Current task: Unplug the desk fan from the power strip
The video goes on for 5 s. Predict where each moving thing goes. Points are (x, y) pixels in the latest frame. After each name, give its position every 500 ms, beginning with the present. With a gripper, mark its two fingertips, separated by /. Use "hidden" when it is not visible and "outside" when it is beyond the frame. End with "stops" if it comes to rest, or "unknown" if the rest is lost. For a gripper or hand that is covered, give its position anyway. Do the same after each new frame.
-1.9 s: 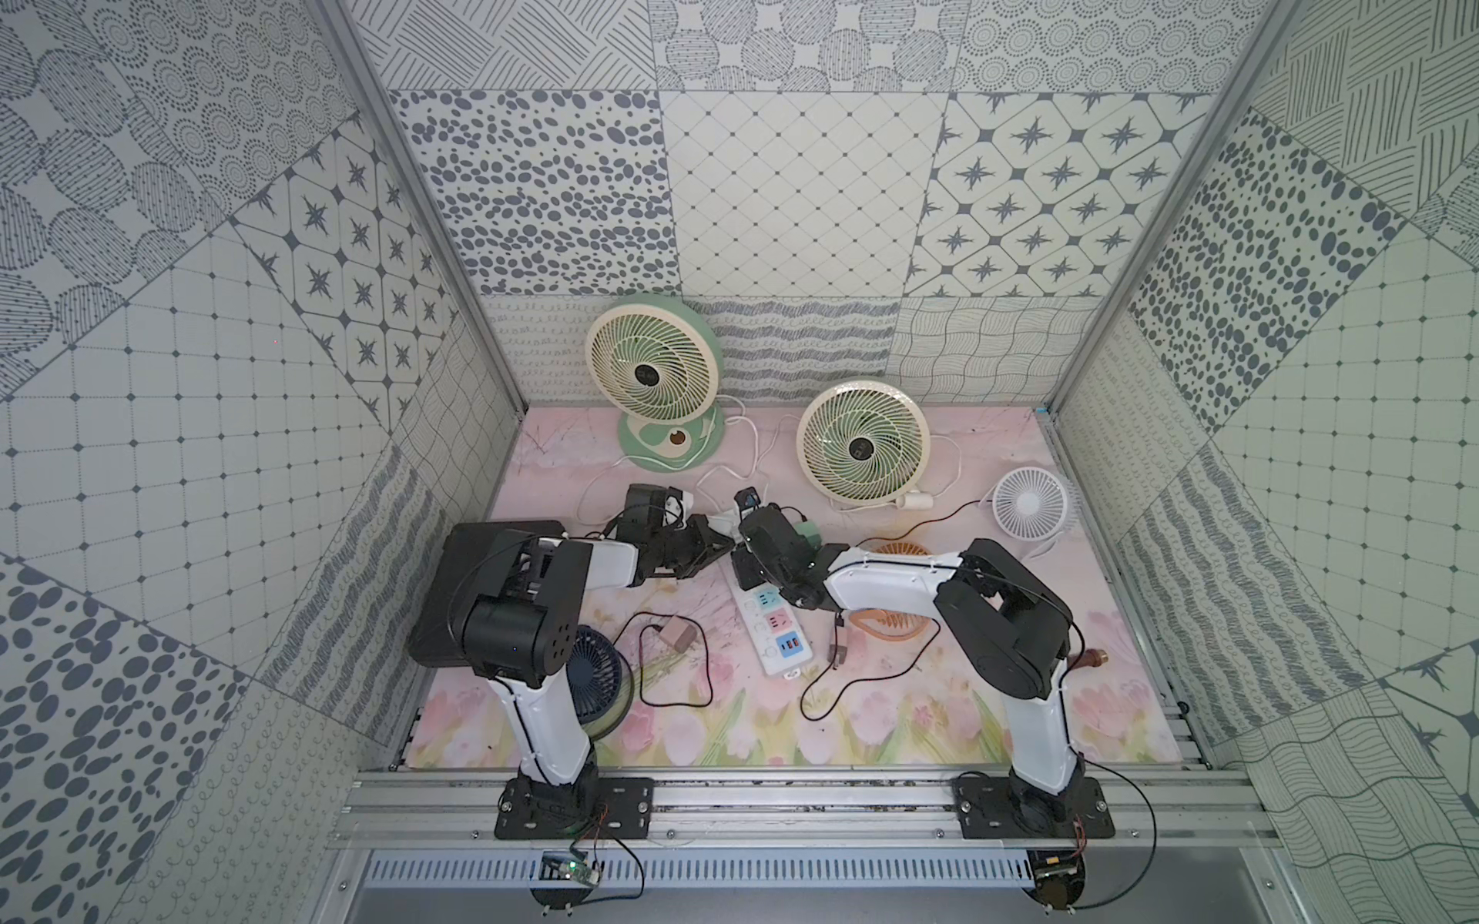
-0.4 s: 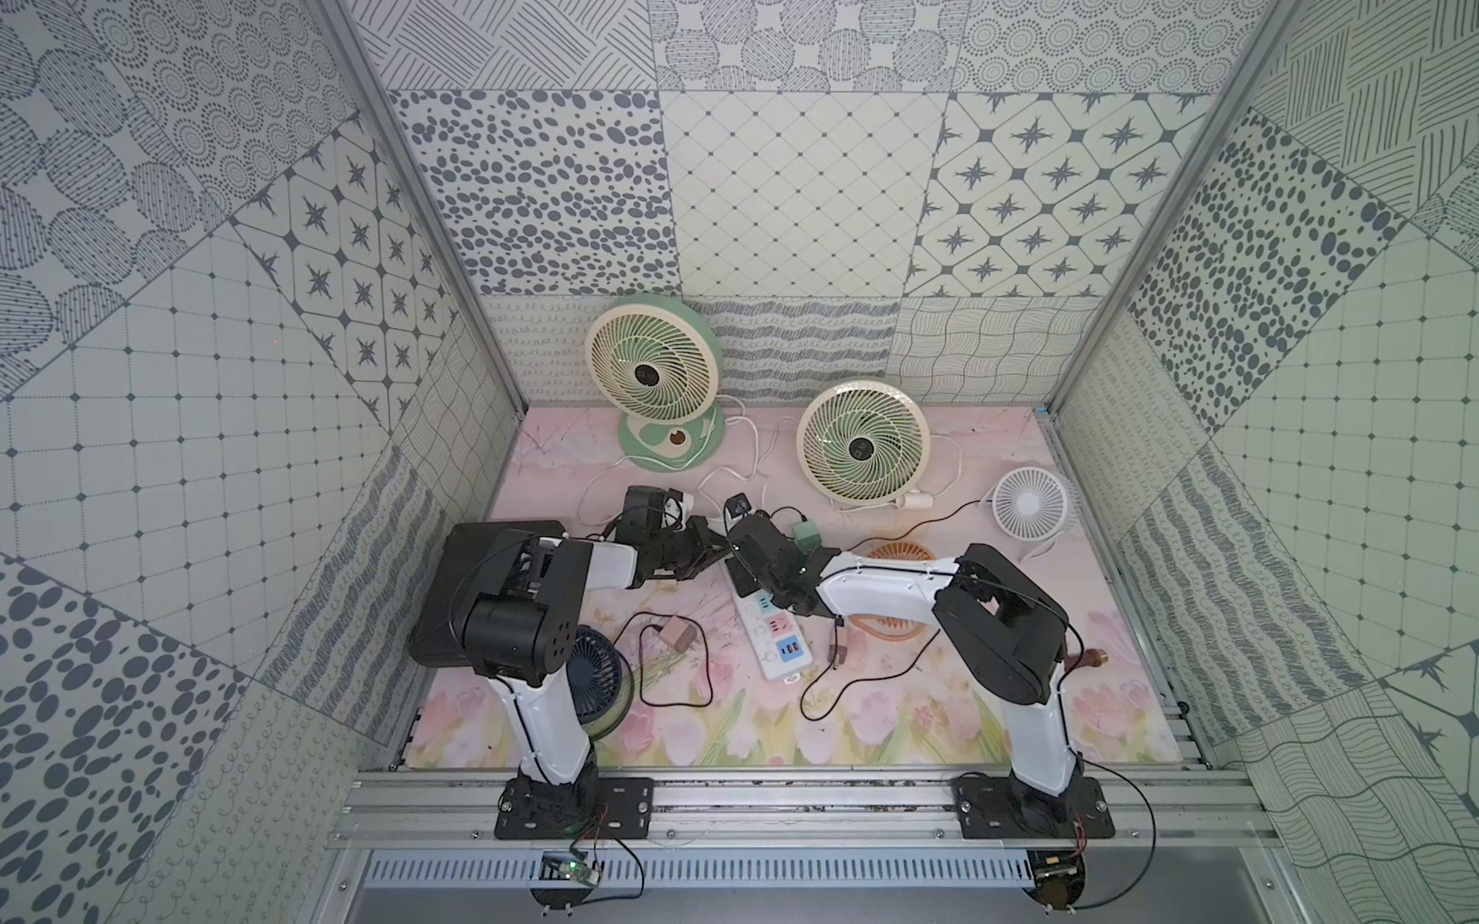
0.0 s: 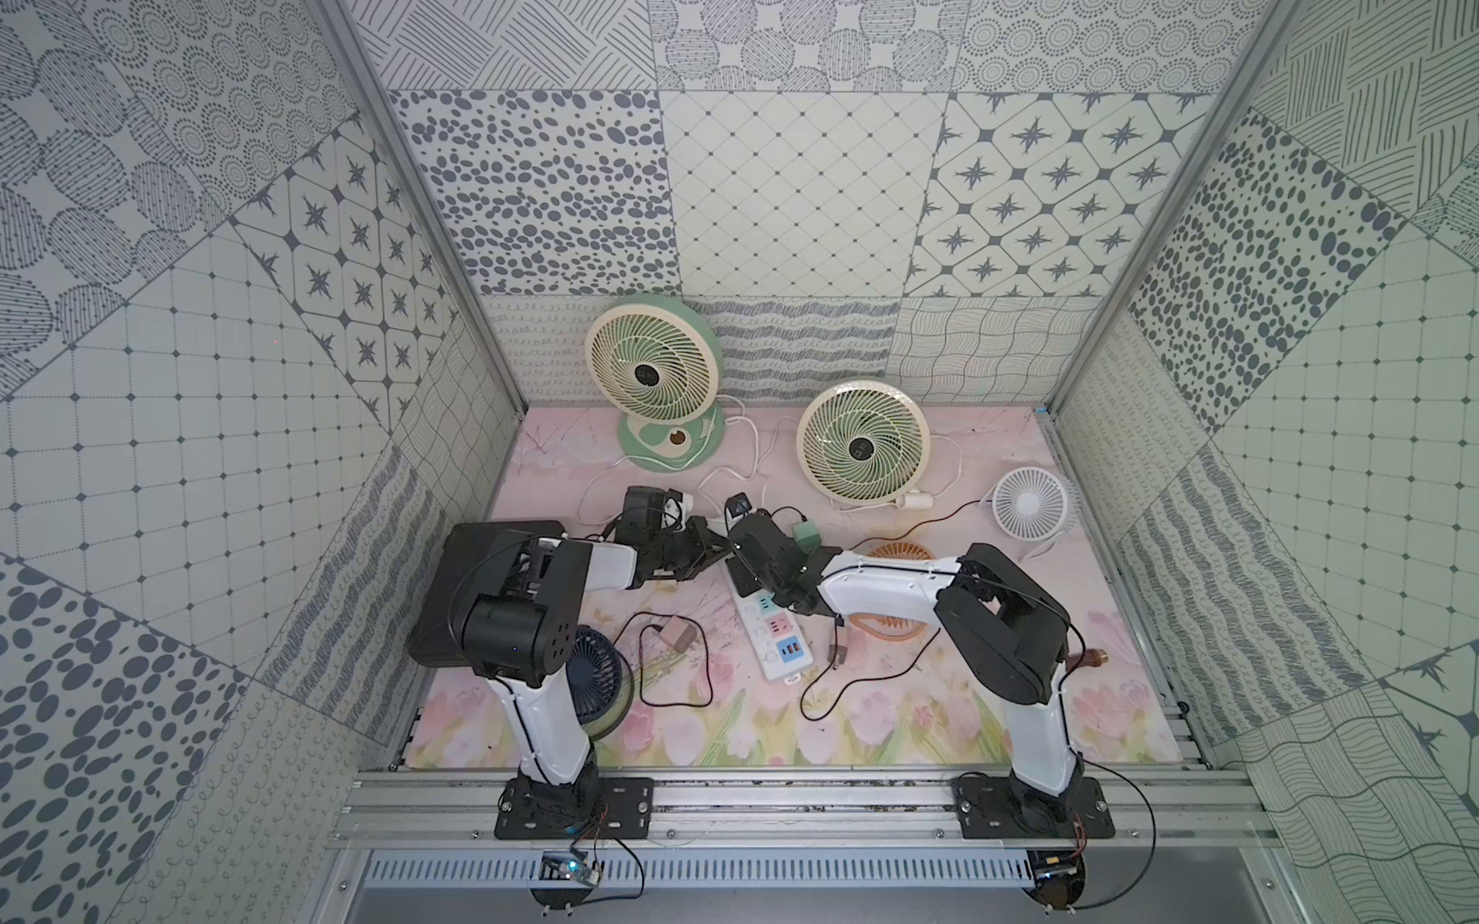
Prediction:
right gripper: (735, 580)/(746, 571) (746, 561)/(758, 552) (770, 506)/(774, 490) (760, 521)/(763, 505) (751, 536)/(753, 519) (743, 549)/(744, 533) (737, 554)/(741, 540) (731, 560)/(739, 548) stops

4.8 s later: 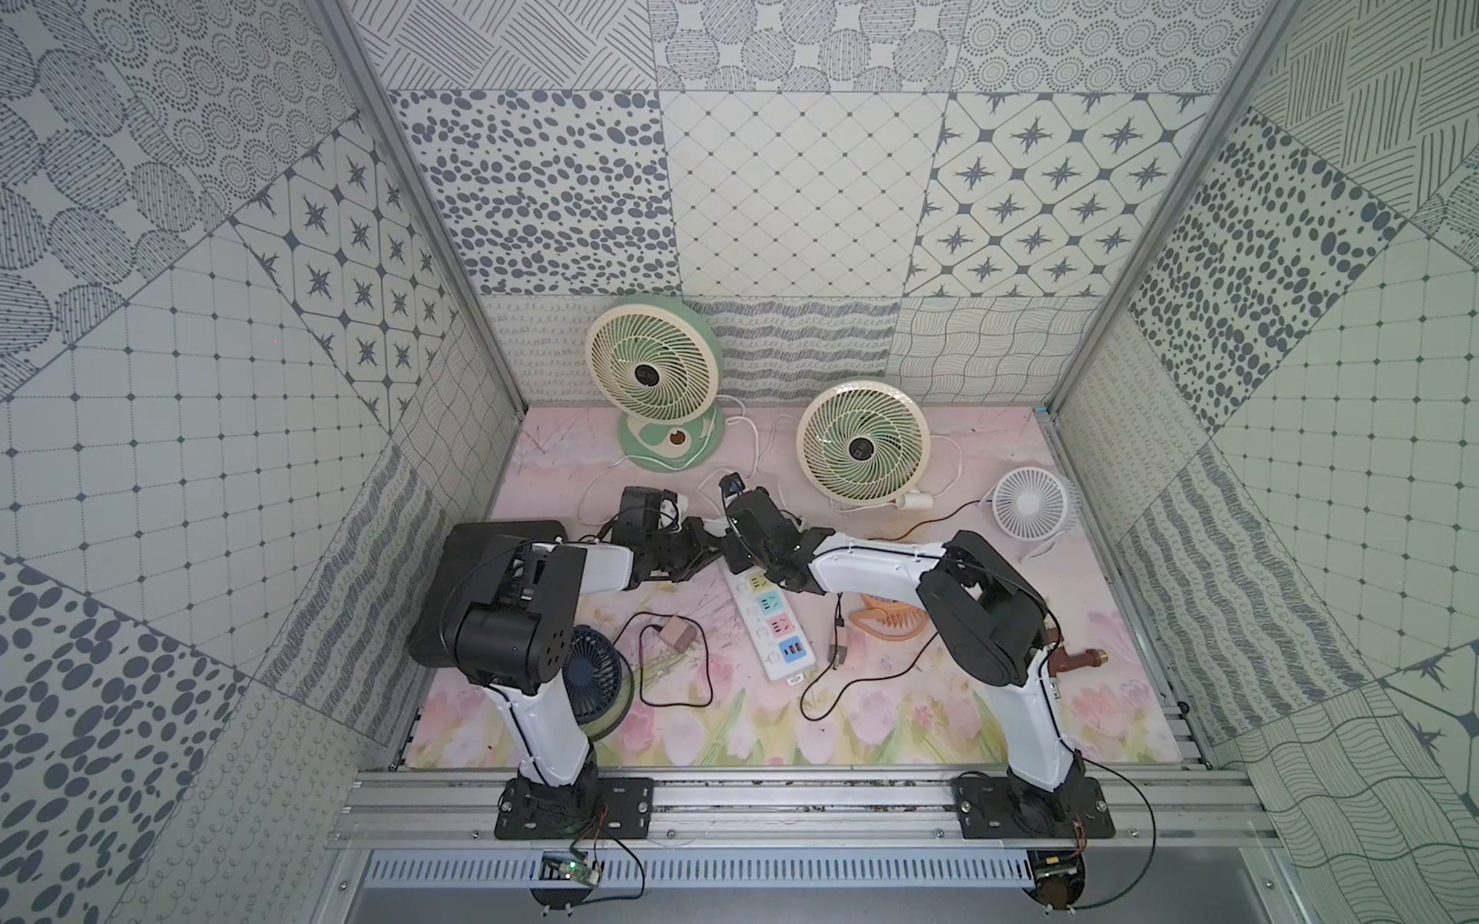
left gripper: (726, 552)/(726, 543) (726, 552)/(726, 543) (726, 552)/(726, 543) (726, 552)/(726, 543) (726, 552)/(726, 543) (726, 552)/(726, 543) (726, 552)/(726, 543) (726, 552)/(726, 543) (724, 552)/(724, 545) (707, 556)/(707, 549) (682, 568)/(682, 552)
right gripper: (730, 566)/(742, 554) (730, 564)/(742, 552) (730, 568)/(742, 557) (730, 568)/(742, 557) (732, 566)/(744, 555) (732, 567)/(743, 556) (731, 569)/(743, 557) (730, 570)/(742, 559) (736, 558)/(746, 546) (711, 534)/(708, 511) (694, 542)/(683, 518)

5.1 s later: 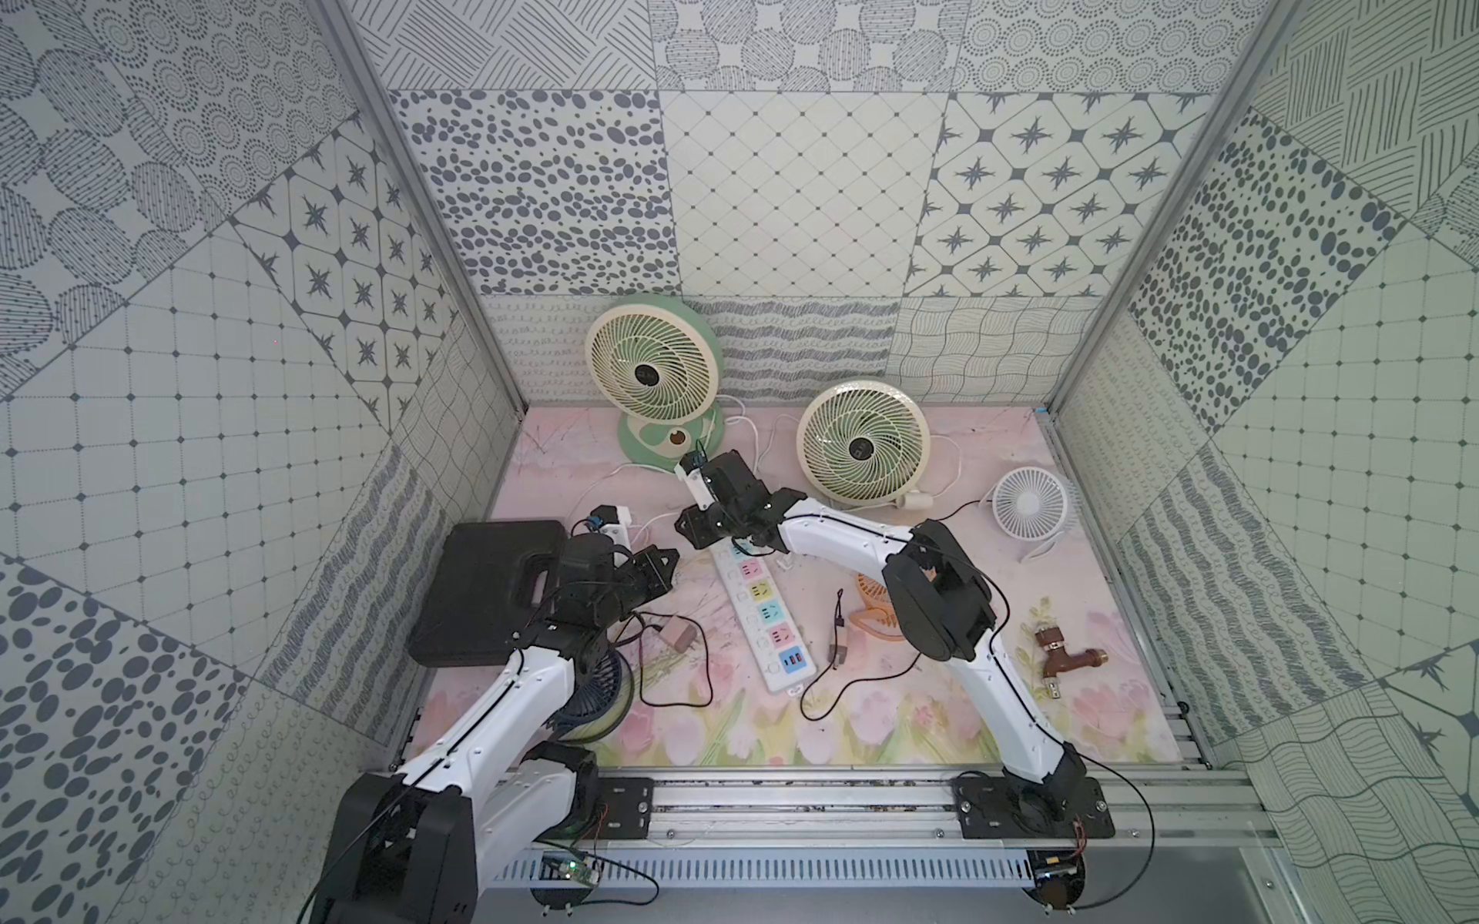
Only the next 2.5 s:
right gripper: (691, 545)/(679, 522) (730, 536)/(718, 509) (869, 546)/(867, 513) (948, 557)/(953, 520) (942, 564)/(945, 527) (940, 564)/(943, 527)

